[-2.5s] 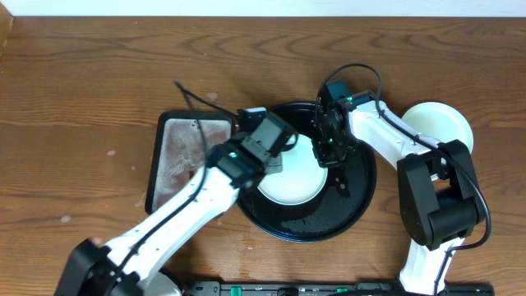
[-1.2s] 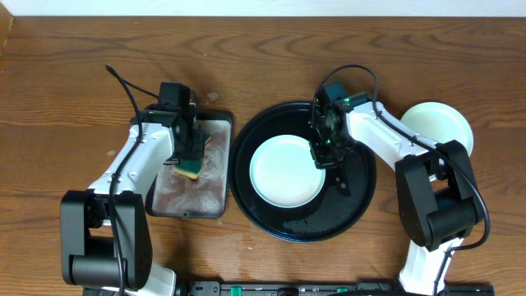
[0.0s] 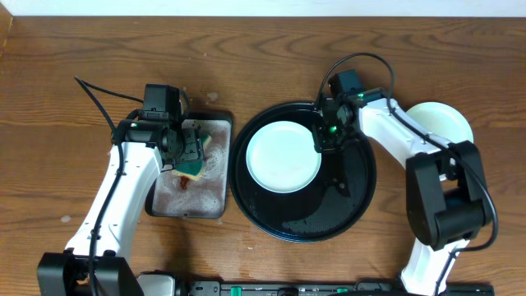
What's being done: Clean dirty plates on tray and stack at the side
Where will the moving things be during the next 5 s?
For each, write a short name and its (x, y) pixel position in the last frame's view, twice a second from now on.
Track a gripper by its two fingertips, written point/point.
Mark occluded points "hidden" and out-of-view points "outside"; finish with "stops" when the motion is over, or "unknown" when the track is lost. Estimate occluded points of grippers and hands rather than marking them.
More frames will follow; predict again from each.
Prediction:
pale green plate: (284, 156) (308, 137) (325, 124) (331, 123) (334, 118) (334, 117) (334, 117) (355, 113) (384, 111) (433, 118) (434, 127)
robot's right gripper: (317, 148)/(317, 148) (339, 129)/(339, 129) (366, 114)/(366, 114) (357, 109)/(357, 109) (353, 101)/(353, 101) (353, 101)/(353, 101) (353, 101)/(353, 101) (359, 96)/(359, 96) (425, 110)/(425, 110) (479, 135)/(479, 135) (455, 137)/(478, 154)

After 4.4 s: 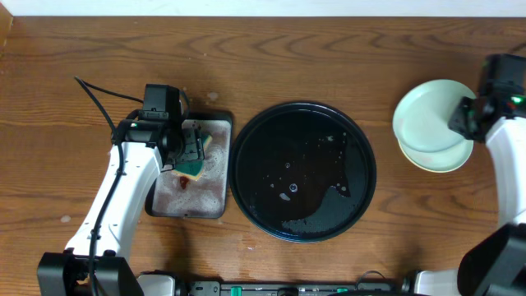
pale green plate: (432, 116) (433, 125) (435, 135) stops
robot's left gripper: (168, 152)/(198, 149) (168, 152)/(198, 149) (167, 152)/(198, 148) (158, 180)/(193, 173) (156, 173)/(192, 167) (150, 177)/(189, 173) stops
robot's right gripper: (476, 129)/(476, 129) (466, 145)/(478, 152) (400, 121)/(430, 136) (364, 150)/(400, 153) (383, 135)/(426, 134) (390, 165)/(436, 163) (388, 175)/(434, 172) (393, 154)/(444, 146) (392, 162)/(444, 155) (381, 171)/(427, 166) (380, 172)/(426, 166)

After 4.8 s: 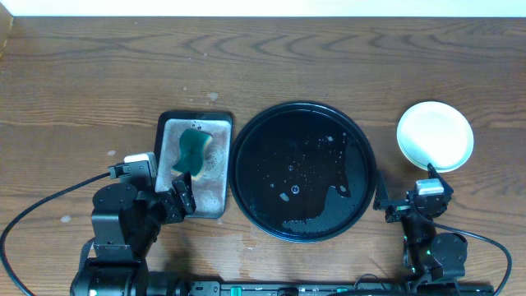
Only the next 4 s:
robot's left gripper: (151, 177)/(189, 174) (151, 177)/(189, 174) (150, 180)/(189, 177) (155, 178)/(191, 177) (153, 166)/(192, 168) stops

